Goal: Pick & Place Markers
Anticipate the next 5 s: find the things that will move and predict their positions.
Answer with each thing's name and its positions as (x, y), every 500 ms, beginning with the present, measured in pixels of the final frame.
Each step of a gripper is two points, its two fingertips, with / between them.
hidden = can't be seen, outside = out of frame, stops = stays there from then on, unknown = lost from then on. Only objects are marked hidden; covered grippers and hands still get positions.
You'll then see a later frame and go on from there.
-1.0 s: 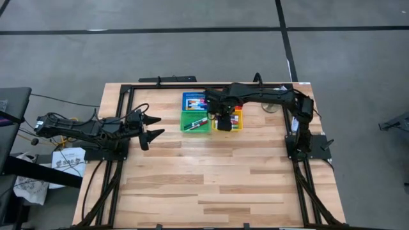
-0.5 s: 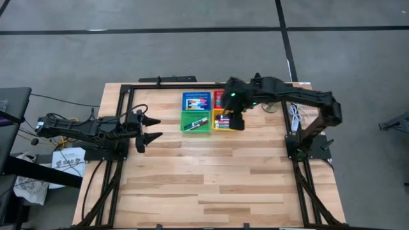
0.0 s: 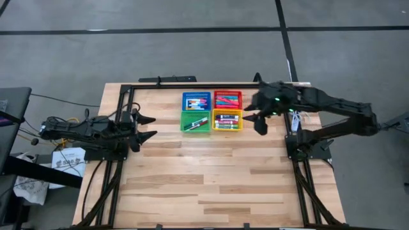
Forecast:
robot's left gripper: (158, 120)/(158, 132) (154, 118)/(154, 130) (153, 117)/(154, 130) (156, 118)/(157, 131) (159, 119)/(160, 131) (161, 126)/(161, 138) (162, 132)/(159, 146) stops
robot's right gripper: (242, 118)/(243, 111) (266, 117)/(267, 111) (283, 125)/(280, 117) (268, 131)/(266, 124) (262, 133)/(261, 127) (263, 138)/(261, 132) stops

